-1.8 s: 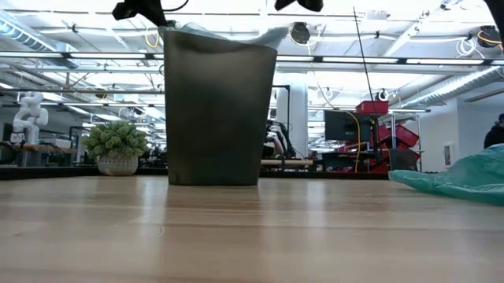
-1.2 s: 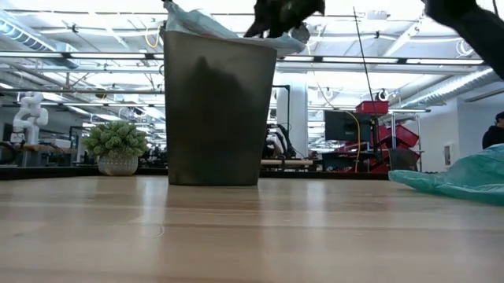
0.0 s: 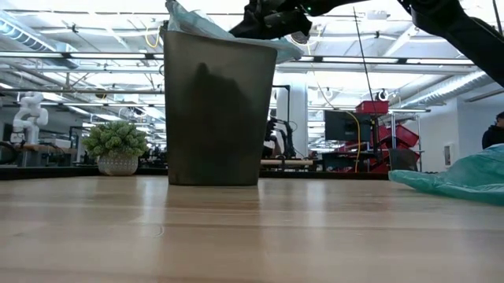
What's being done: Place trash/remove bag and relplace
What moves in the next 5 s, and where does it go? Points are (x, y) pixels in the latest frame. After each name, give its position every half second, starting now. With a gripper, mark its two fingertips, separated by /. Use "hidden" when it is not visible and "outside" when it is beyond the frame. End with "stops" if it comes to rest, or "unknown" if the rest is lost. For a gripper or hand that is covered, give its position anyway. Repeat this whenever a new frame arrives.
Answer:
dark translucent trash bin: (218, 109) (218, 109) (218, 109) (218, 109) (218, 109) (218, 109) (218, 109) (218, 109) (218, 109) (216, 109) (207, 105)
pale green bin liner with trash: (220, 94) (220, 94) (220, 93) (217, 80) (217, 94) (217, 96) (217, 96) (217, 96) (217, 96) (216, 95) (210, 93)
robot's right gripper: (226, 33)/(226, 39) (225, 51)/(226, 54) (232, 26)/(232, 26) outside outside (228, 23)/(230, 34) (227, 45)/(228, 47) (227, 30)/(227, 32) (225, 41)/(226, 48) (231, 50)/(231, 51) (239, 75)/(239, 75)

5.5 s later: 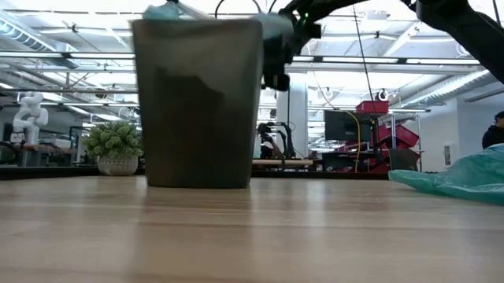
dark translucent trash bin: (198, 101) (186, 94) (182, 90) stops
pale green bin liner with trash: (203, 91) (190, 83) (184, 80) (184, 80) (184, 81) (181, 77) (178, 70) (177, 65) (179, 61) (180, 58) (183, 56)
robot's left gripper: (177, 4)/(177, 4) (177, 3)/(177, 3) outside outside outside outside outside outside outside outside outside
robot's right gripper: (255, 72)/(255, 72) (265, 9)/(266, 11) outside outside/(247, 4) (246, 2)/(246, 2) outside outside outside outside outside outside

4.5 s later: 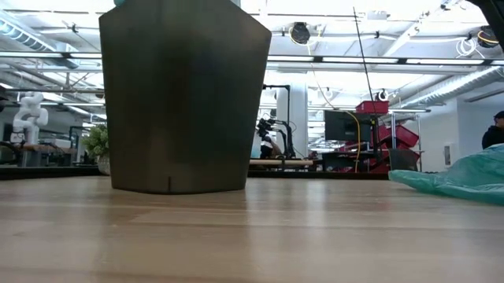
pale green bin liner with trash: (180, 58) (183, 56) (183, 56) (183, 57) (183, 59) (183, 72) (183, 78) (183, 80) hidden hidden (182, 78)
robot's left gripper: outside outside outside (228, 4)/(228, 4) outside outside outside outside outside outside outside
robot's right gripper: outside outside outside outside outside outside outside outside/(258, 5) outside/(215, 5) outside outside

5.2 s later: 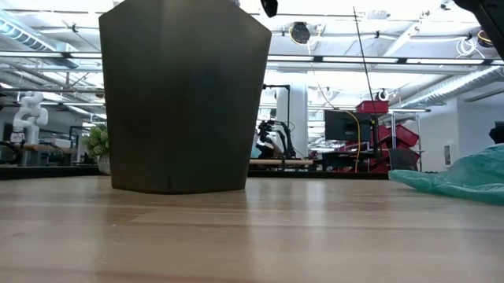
robot's right gripper: outside outside outside outside (175, 15)/(175, 15) outside outside outside stops

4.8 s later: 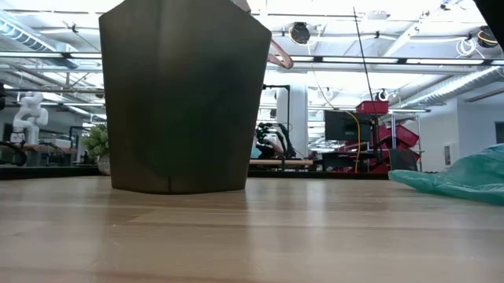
pale green bin liner with trash: (187, 74) (187, 74) (187, 72) (189, 60) (189, 55) (188, 52) (186, 52) (184, 52) (182, 52) hidden hidden

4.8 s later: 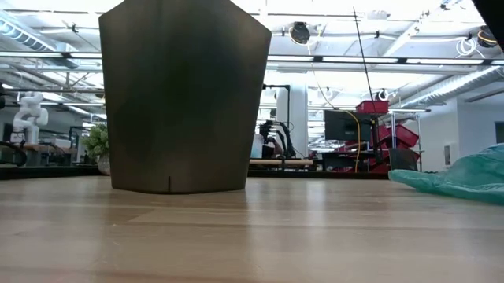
pale green bin liner with trash: hidden hidden hidden hidden (180, 68) (179, 65) (179, 61) (179, 58) (179, 55) (177, 46) (170, 35)

